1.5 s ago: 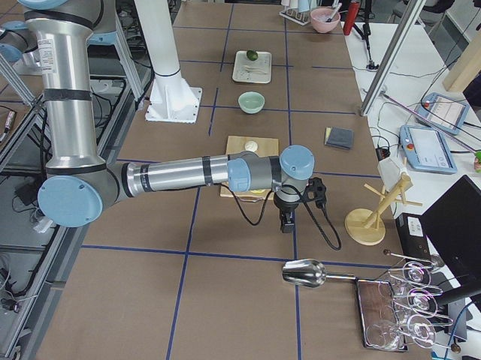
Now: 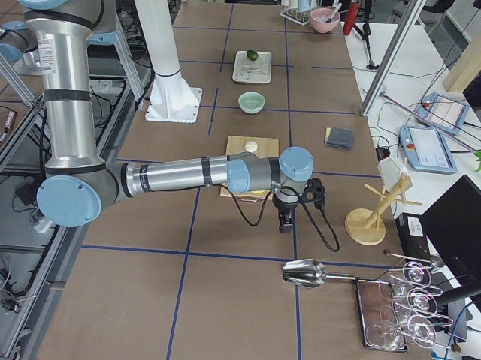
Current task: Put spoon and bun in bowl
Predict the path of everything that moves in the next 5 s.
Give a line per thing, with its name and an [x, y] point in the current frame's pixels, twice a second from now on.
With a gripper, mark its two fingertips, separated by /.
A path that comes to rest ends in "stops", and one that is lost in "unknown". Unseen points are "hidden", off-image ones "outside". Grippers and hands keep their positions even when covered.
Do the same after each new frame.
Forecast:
white spoon: [255, 70] [255, 70] [255, 70] [255, 70] [255, 70] [255, 71] [257, 72] [258, 73] [259, 81] [259, 91] [259, 97]
right gripper (near arm): [285, 232]/[285, 229] [285, 232]/[285, 228] [286, 231]/[286, 228] [286, 232]/[286, 228] [286, 235]/[286, 231] [286, 237]/[286, 233] [286, 237]/[286, 233] [286, 237]/[286, 233] [287, 234]/[288, 230] [288, 230]/[289, 226] [285, 211]/[286, 207]
left gripper (far arm): outside outside [259, 69]/[259, 65] [259, 70]/[259, 66] [258, 72]/[258, 68] [257, 74]/[257, 71] [260, 74]/[260, 71] [262, 75]/[262, 72] [263, 83]/[263, 80] [264, 93]/[264, 90] [266, 89]/[266, 85]

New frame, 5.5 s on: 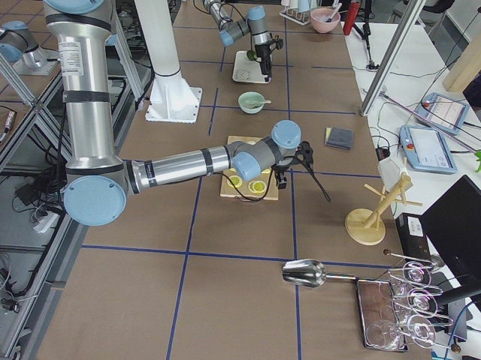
small white bun: hidden hidden [251, 146] [251, 146] [251, 146] [251, 146] [255, 131] [252, 115] [250, 99] [248, 101] [246, 103]
right gripper (near arm): [281, 189]/[283, 185] [264, 172]/[266, 168] [248, 154]/[249, 150] [246, 150]/[248, 145] [249, 150]/[250, 144] [251, 149]/[253, 143] [253, 135]/[255, 129] [251, 119]/[253, 113] [248, 103]/[250, 97] [252, 106]/[254, 101] [257, 113]/[259, 107]
left gripper (far arm): [268, 82]/[268, 77] [269, 74]/[269, 70] [270, 66]/[270, 62] [270, 65]/[270, 61] [270, 65]/[270, 61] [270, 64]/[270, 61] [271, 64]/[271, 60] [269, 59]/[270, 55] [267, 53]/[269, 49] [268, 51]/[271, 47] [269, 49]/[274, 44]

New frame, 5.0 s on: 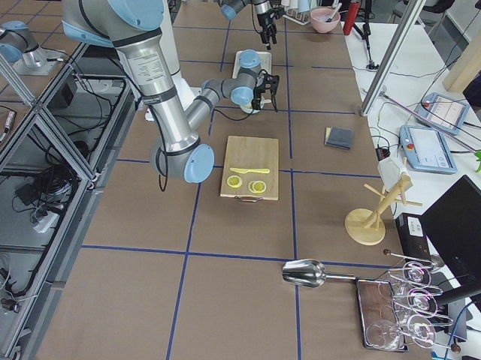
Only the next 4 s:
right gripper (near arm): [256, 110]/[258, 103] [274, 158]/[275, 152] [284, 199]/[285, 194] [281, 227]/[281, 222] [277, 251]/[279, 246] stops

